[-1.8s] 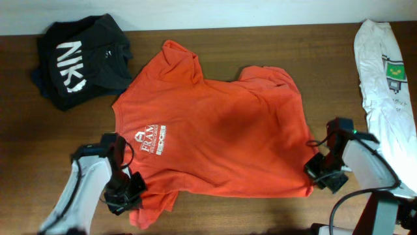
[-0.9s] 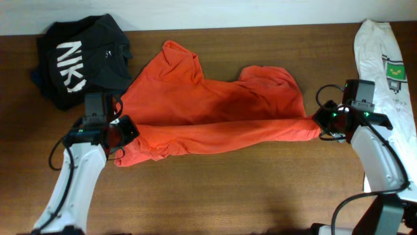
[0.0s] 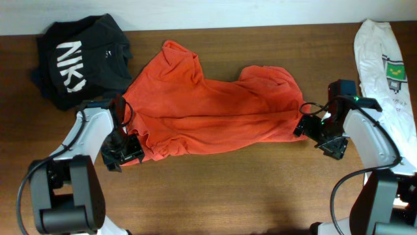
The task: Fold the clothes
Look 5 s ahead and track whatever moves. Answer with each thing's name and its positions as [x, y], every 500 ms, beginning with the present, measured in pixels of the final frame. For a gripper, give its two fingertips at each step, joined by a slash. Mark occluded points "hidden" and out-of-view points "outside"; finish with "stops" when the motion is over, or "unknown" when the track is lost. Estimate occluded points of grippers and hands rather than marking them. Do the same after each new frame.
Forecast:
red t-shirt: [205, 114] [200, 116] [193, 120] [194, 125] [199, 133] [204, 140] stops
robot's left gripper: [121, 170]/[139, 162] [122, 163]/[122, 163] [101, 176]/[101, 176] [100, 176]/[100, 176] [91, 187]/[94, 185] [95, 168]/[126, 152] [126, 158]/[138, 153] [112, 160]/[131, 152] [131, 149]/[131, 149] [124, 112]/[135, 105] [126, 156]/[149, 142]
robot's right gripper: [297, 136]/[324, 152] [304, 130]/[317, 138] [292, 138]/[310, 147] [293, 142]/[295, 143] [316, 156]/[323, 159] [305, 149]/[335, 162] [304, 148]/[334, 161] [304, 148]/[334, 161] [304, 148]/[334, 161] [303, 148]/[334, 161] [291, 126]/[319, 139]

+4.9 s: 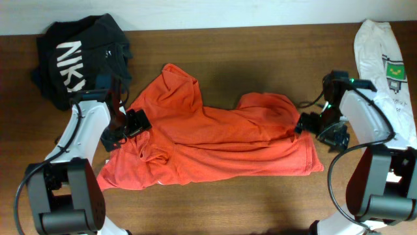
red t-shirt: [203, 137] [203, 137] [203, 137] [203, 137] [203, 137] [204, 138] [204, 140] [204, 141] [204, 143] [206, 146] [207, 149]
robot's left gripper: [120, 144]/[146, 129] [127, 164]/[146, 154] [125, 165]/[144, 155] [124, 164]/[142, 154] [117, 159]/[138, 149] [130, 186]/[130, 186] [116, 182]/[116, 182] [150, 157]/[150, 157] [131, 185]/[131, 185] [134, 154]/[134, 154] [129, 182]/[129, 182]
robot's right gripper: [299, 138]/[328, 151] [285, 131]/[300, 139] [286, 138]/[294, 142] [294, 120]/[294, 120] [309, 131]/[316, 134] [298, 155]/[298, 155] [319, 157]/[323, 159] [281, 139]/[282, 140] [290, 157]/[290, 157] [284, 132]/[284, 132] [286, 152]/[286, 152]

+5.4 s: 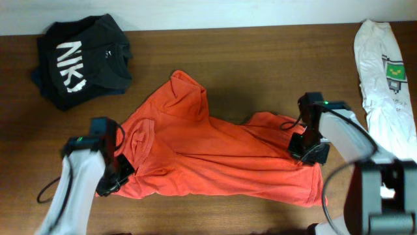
robot's left gripper: [120, 188]/[121, 187] [134, 80]/[165, 80] [152, 94]/[160, 95] [154, 86]/[154, 86] [154, 88]/[154, 88] [151, 87]/[151, 87] [149, 87]/[149, 87] [149, 88]/[149, 88] [149, 89]/[149, 89] [149, 89]/[149, 89] [130, 96]/[130, 96]
robot's right gripper: [297, 164]/[301, 165] [285, 138]/[317, 146] [285, 140]/[317, 148] [279, 120]/[310, 125] [271, 132]/[286, 133] [284, 121]/[284, 121] [259, 132]/[272, 130] [267, 119]/[296, 117] [281, 114]/[300, 117] [304, 116]/[304, 116] [330, 113]/[331, 113]

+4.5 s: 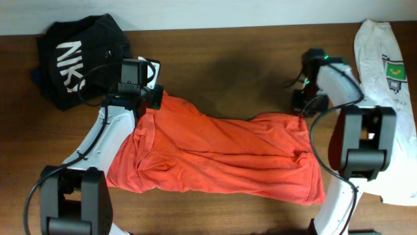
red t-shirt: [209, 153] [209, 147] [214, 153] [212, 160] [211, 162] [204, 161] [194, 162] [184, 163] [185, 163] [193, 162] [205, 161]
robot's left gripper: [149, 89]/[149, 89] [130, 96]/[130, 96] [141, 135]/[141, 135] [121, 163]/[123, 163] [128, 135]/[138, 133] [149, 152]/[149, 152] [111, 152]/[115, 151] [95, 147]/[125, 135] stops
robot's right gripper: [304, 116]/[304, 116] [330, 113]/[331, 113] [318, 129]/[318, 129] [331, 142]/[331, 142] [315, 138]/[343, 154] [285, 143]/[289, 144] [305, 120]/[316, 124] [267, 147]/[290, 155] [289, 150]/[289, 150] [284, 129]/[312, 138] [287, 142]/[287, 142]

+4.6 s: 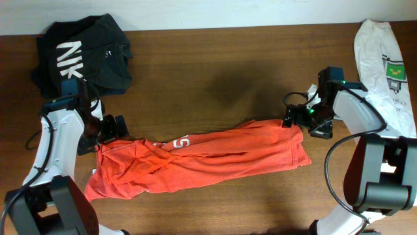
red t-shirt: [195, 161] [207, 161] [205, 162] [197, 162] [190, 164] [190, 164] [190, 163] [191, 163] [189, 163] [185, 164] [185, 164]
robot's right gripper: [283, 126]/[309, 134] [296, 145]/[296, 145] [287, 141]/[288, 141] [235, 152]/[235, 152] [217, 160]/[227, 159] [221, 169]/[237, 165] [217, 170]/[248, 160] [260, 153]/[279, 149] [253, 156]/[253, 156] [210, 162]/[212, 162] [207, 156]/[216, 154]

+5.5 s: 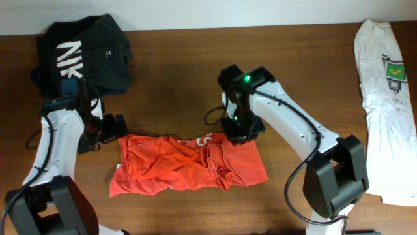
red t-shirt: [188, 164] [184, 163] [184, 163] [185, 162] [186, 161] [190, 161] [180, 159] [210, 157] [213, 156] [216, 156] [218, 155]
robot's left gripper: [95, 146]/[125, 133] [96, 146]/[126, 133] [96, 146]/[126, 133] [88, 147]/[117, 132] [105, 172]/[128, 156] [135, 166]/[137, 165] [132, 147]/[133, 146] [220, 147]/[220, 147] [212, 145]/[238, 150] [224, 166]/[241, 172] [250, 180]/[262, 186]
robot's right gripper: [234, 145]/[240, 143] [232, 155]/[234, 154] [205, 161]/[212, 160] [278, 103]/[310, 108] [297, 102]/[328, 112] stops

